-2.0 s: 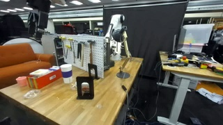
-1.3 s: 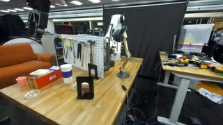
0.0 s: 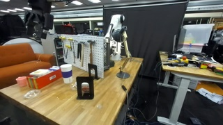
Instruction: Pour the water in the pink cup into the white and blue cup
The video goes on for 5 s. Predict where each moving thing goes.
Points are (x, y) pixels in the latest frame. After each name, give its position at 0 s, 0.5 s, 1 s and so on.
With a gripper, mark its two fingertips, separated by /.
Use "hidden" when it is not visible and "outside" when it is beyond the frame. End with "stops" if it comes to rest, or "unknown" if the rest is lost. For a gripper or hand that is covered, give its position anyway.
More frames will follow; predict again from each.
black robot gripper: (30, 36)/(43, 38) (34, 36)/(48, 38) (37, 36)/(52, 37) (38, 36)/(54, 37) (39, 36)/(55, 37) (42, 36)/(60, 37) (42, 36)/(61, 37) (42, 36)/(61, 37) (42, 36)/(62, 37) (43, 36)/(64, 37) (43, 36)/(64, 37)

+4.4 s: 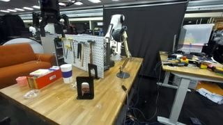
black robot gripper: (43, 36)/(63, 37) (43, 36)/(64, 37) (43, 37)/(65, 37) (44, 37)/(65, 37) (44, 37)/(65, 37) (51, 37)/(71, 35) (53, 37)/(74, 35) (54, 37)/(74, 35) (54, 38)/(74, 35) (54, 38)/(70, 35) (54, 39)/(69, 35)

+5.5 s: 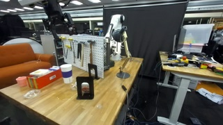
black robot gripper: (57, 39)/(71, 35) (58, 39)/(72, 35) (59, 38)/(74, 34) stops

